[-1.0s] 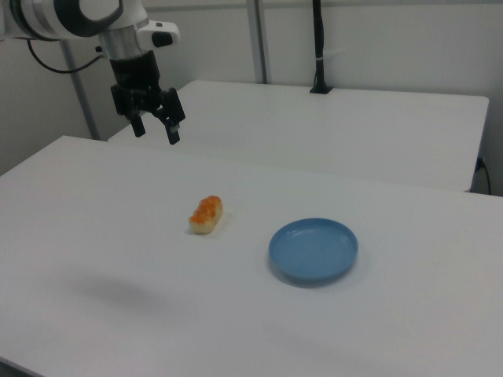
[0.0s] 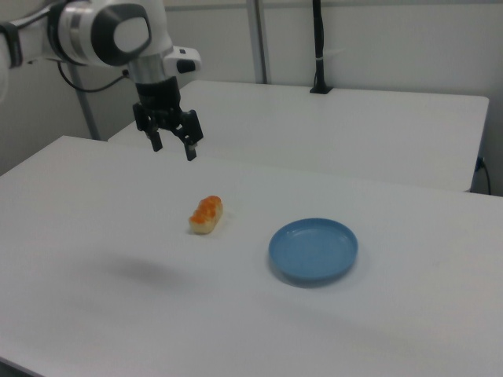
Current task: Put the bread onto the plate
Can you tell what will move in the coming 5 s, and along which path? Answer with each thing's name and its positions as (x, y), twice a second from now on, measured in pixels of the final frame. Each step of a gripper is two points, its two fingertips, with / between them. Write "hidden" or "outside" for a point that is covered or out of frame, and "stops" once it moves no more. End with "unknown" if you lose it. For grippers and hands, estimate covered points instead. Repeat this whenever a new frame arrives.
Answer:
orange-topped bread loaf: (206, 214) (206, 214) (207, 213) (208, 212) (209, 211) (240, 215) (273, 221) (288, 228) (303, 235) (307, 238) (306, 239)
gripper: (190, 159)/(159, 151) (206, 191)/(177, 185) (208, 211)/(180, 206) (214, 216)/(189, 213) (211, 215)/(202, 214) (236, 206)/(227, 205) (286, 224)/(275, 223) (303, 227)/(291, 227) (310, 234)/(298, 233) (323, 236)/(295, 235) (298, 206)/(265, 205)

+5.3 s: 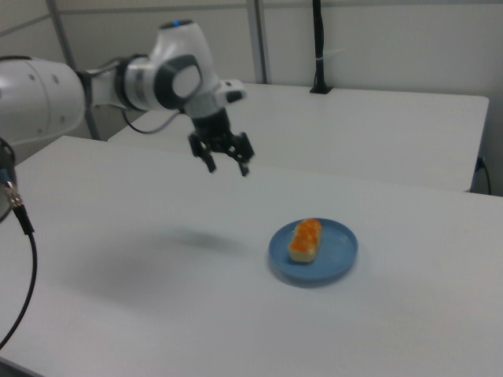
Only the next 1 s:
gripper: (242, 174)/(212, 171) (191, 145)/(162, 141) (188, 144)/(158, 139)

